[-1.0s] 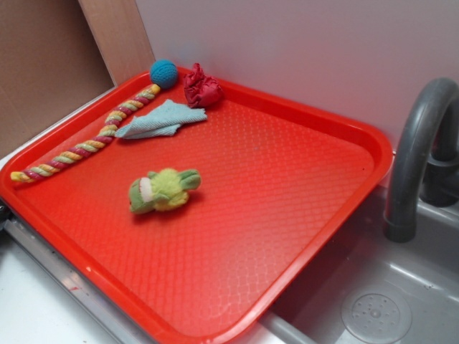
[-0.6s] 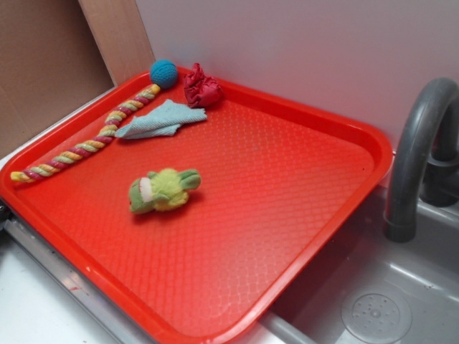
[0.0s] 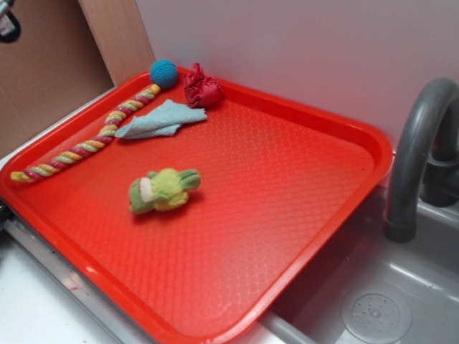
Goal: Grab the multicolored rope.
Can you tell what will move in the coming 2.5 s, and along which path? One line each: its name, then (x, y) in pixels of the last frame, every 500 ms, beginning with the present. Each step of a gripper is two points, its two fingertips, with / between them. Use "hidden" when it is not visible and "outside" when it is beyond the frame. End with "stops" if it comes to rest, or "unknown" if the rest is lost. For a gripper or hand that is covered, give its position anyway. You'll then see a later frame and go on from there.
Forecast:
multicolored rope: (92, 141) (92, 141) (92, 141) (91, 141) (89, 143) (75, 130)
robot's right gripper: outside (16, 81)/(46, 84) (47, 126)/(76, 133) (58, 142)/(87, 150) (64, 145)/(82, 151) (46, 107)/(59, 111)

